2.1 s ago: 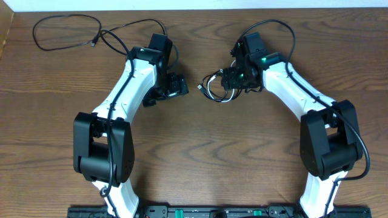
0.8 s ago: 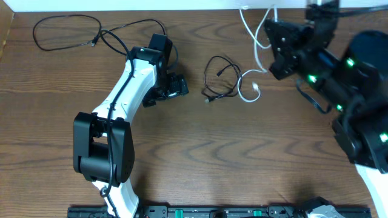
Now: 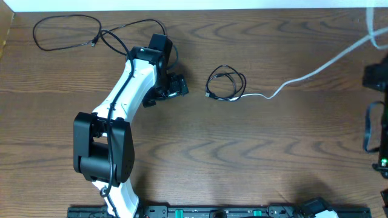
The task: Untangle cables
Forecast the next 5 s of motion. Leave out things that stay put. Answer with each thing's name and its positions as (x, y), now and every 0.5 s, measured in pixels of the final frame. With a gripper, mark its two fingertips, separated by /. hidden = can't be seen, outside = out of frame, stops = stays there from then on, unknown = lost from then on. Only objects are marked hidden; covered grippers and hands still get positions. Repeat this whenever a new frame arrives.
white cable: (327, 61) (324, 92) (314, 99) (282, 120) (264, 122) (245, 118) (238, 114) (238, 114) (238, 114) (237, 114) (238, 107)
robot's right gripper: outside outside (386, 70)/(386, 70) (331, 87)/(331, 87) (273, 101)/(273, 101) (221, 107)/(249, 105) (257, 109)/(289, 113) (239, 134)/(265, 143) (244, 140)/(257, 147) (259, 143)/(259, 143) (273, 74)/(273, 74)

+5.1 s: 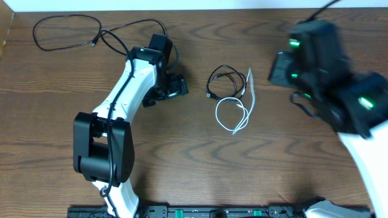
white cable: (238, 106) (248, 110) (248, 110) (248, 110) (248, 110) (249, 105) (255, 105) (258, 106) stops
robot's left gripper: (155, 103)/(182, 94) (155, 103)/(182, 94) (155, 103)/(182, 94) (155, 103)/(182, 94) (155, 103)/(182, 94) (155, 103)/(182, 94) (155, 103)/(182, 94) (155, 103)/(182, 94) (159, 103)/(186, 93) (229, 103)/(254, 106) (266, 112)/(290, 127)
robot's right gripper: (283, 61)/(283, 61) (299, 73)/(323, 78) (278, 110)/(302, 118) (267, 130)/(282, 137) (270, 128)/(280, 133) (276, 125)/(276, 125) (293, 51)/(293, 51) (299, 60)/(308, 63) (319, 66)/(352, 86) (354, 76)/(384, 103) (353, 76)/(383, 103)

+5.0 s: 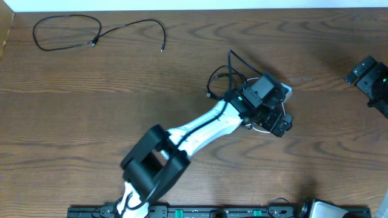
white cable: (258, 106) (258, 106) (258, 106) (258, 106) (259, 104) (261, 102) (254, 91) (239, 64) (166, 67) (112, 64) (59, 67)
robot's left gripper: (266, 112)/(290, 127) (274, 120)/(287, 128) (276, 130)/(288, 139) (276, 124)/(286, 132) (281, 127)/(282, 128) (291, 106)/(292, 107) (279, 69)/(280, 70) (232, 33)/(233, 34) (164, 14)/(166, 14) (97, 7)/(98, 6) (23, 2)/(24, 1)
robot's right gripper: (353, 76)/(383, 103) (348, 76)/(380, 101) (348, 76)/(380, 100) (348, 76)/(380, 101) (347, 77)/(379, 101) (346, 78)/(378, 102) (332, 77)/(363, 98) (320, 75)/(349, 94) (315, 81)/(343, 99) stops

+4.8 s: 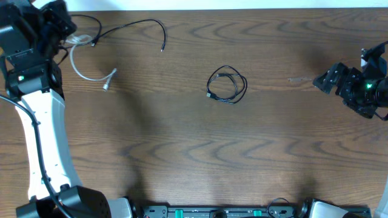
white cable: (84, 59) (21, 80) (30, 91) stops
short black cable: (227, 85) (227, 85) (227, 85) (227, 85) (227, 85) (227, 85) (227, 85) (227, 85) (228, 83) (230, 78) (232, 73)
robot's left gripper: (59, 3)/(60, 2) (11, 31)/(12, 30) (23, 79)/(42, 72) (40, 90)/(59, 80) (110, 74)/(120, 62) (185, 70)/(202, 70) (199, 72)/(216, 76) (209, 78)/(223, 82) (215, 80)/(217, 81) (224, 57)/(225, 57) (229, 47)/(230, 48)
robot's right gripper: (315, 81)/(343, 99) (315, 81)/(343, 99) (305, 82)/(333, 97) (294, 82)/(324, 94) (267, 92)/(292, 99) (252, 107)/(278, 112) (247, 110)/(271, 115) (246, 109)/(270, 114) (246, 109)/(270, 114) (246, 108)/(270, 113) (238, 89)/(256, 97)

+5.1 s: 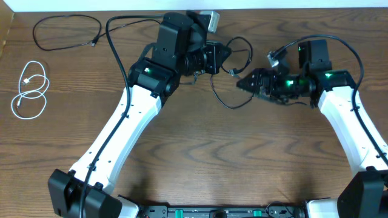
short black cable: (232, 72) (221, 78) (216, 81) (216, 83) (218, 85) (215, 88) (212, 90) (211, 91) (210, 93) (210, 99) (208, 101)
robot's left gripper: (228, 50)/(229, 50) (213, 57)/(214, 57) (211, 58)/(212, 58) (219, 63)/(220, 62) (226, 66)/(227, 66) (218, 66)/(218, 65) (213, 64)/(213, 64) (216, 67)/(217, 66) (221, 70)/(222, 69) (223, 71)/(224, 70) (217, 73)/(218, 72)
robot's right gripper: (238, 84)/(255, 93) (237, 83)/(237, 83) (222, 82)/(222, 82) (223, 74)/(223, 74) (228, 76)/(228, 76) (229, 85)/(229, 85) (234, 85)/(234, 85) (226, 84)/(226, 84) (223, 85)/(223, 85) (221, 86)/(221, 86) (231, 90)/(232, 91)

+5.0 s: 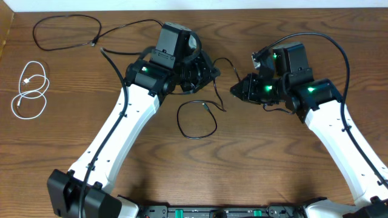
short black cable: (208, 101) (207, 90) (206, 79) (203, 73) (202, 76) (203, 72) (204, 70) stops
robot's left gripper: (217, 73)/(218, 72) (216, 33)/(216, 32) (219, 15)/(219, 14) (200, 1)/outside outside outside outside outside outside outside (188, 14)/(186, 9)
robot's right gripper: (231, 90)/(232, 91) (226, 88)/(247, 90) (225, 80)/(244, 76) (214, 74)/(232, 66) (203, 87)/(219, 73) (211, 96)/(229, 78) (206, 100)/(219, 84) (209, 93)/(218, 83) (210, 90)/(216, 84) (212, 88)/(212, 88) (210, 88)/(210, 88)

